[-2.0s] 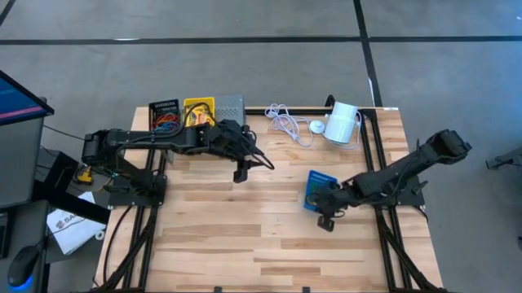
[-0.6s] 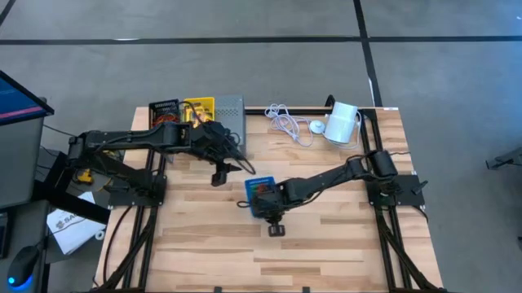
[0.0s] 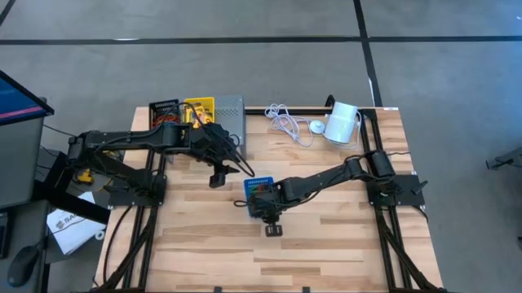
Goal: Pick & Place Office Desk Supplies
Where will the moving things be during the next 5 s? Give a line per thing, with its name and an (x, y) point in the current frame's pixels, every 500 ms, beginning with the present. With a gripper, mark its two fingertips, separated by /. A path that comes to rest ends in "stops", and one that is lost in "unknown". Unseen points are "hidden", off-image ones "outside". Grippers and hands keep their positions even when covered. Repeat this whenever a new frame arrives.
robot's left gripper: (240, 163)/(239, 172) (240, 163)/(239, 172) (239, 172)/(238, 180) (253, 195)/(251, 205) (262, 214)/(262, 223) (263, 218)/(262, 227) (263, 214)/(263, 223) (264, 207)/(264, 216) (262, 206)/(262, 215) (260, 207)/(260, 215) (259, 212)/(259, 214)
robot's right gripper: (264, 218)/(264, 217) (265, 222)/(265, 215) (262, 222)/(261, 212) (284, 198)/(285, 188) (304, 200)/(306, 190) (311, 208)/(313, 199) (314, 213)/(316, 204) (313, 213)/(315, 204) (314, 216)/(316, 207) stops

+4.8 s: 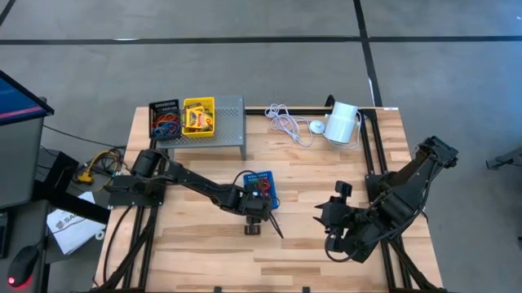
blue basket of rubber bands: (260, 191) (259, 193) (251, 170) (242, 147) (235, 127) (231, 119) stops
robot's left gripper: (260, 208)/(260, 216) (259, 214)/(259, 214) (260, 210)/(260, 210) (247, 173)/(247, 173) (237, 146)/(237, 146) (232, 134)/(232, 134) (229, 137)/(229, 137) (230, 135)/(231, 138) (230, 127)/(232, 137) (228, 123)/(230, 134) (200, 129)/(201, 142)
robot's right gripper: (314, 217)/(315, 208) (315, 219)/(316, 210) (315, 219)/(316, 209) (313, 218)/(314, 209) (312, 218)/(314, 208) (307, 206)/(309, 197) (304, 196)/(306, 188) (304, 195)/(306, 186) (304, 196)/(306, 187) (305, 196)/(307, 188) (342, 170)/(344, 161)

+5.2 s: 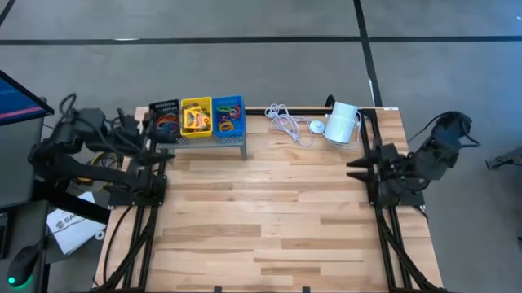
robot's left gripper: (183, 141)/(181, 154) (193, 182)/(186, 195) (199, 196)/(192, 209) (210, 189)/(208, 198) (215, 182)/(213, 189) (215, 181)/(214, 187) (215, 173)/(215, 180) stops
robot's right gripper: (346, 174)/(346, 166) (343, 191)/(340, 184) (330, 192)/(328, 185) (319, 172)/(317, 166) (315, 170)/(314, 166) (322, 171)/(321, 167) (322, 162)/(322, 158) (320, 166)/(321, 162) (320, 176)/(320, 172) stops

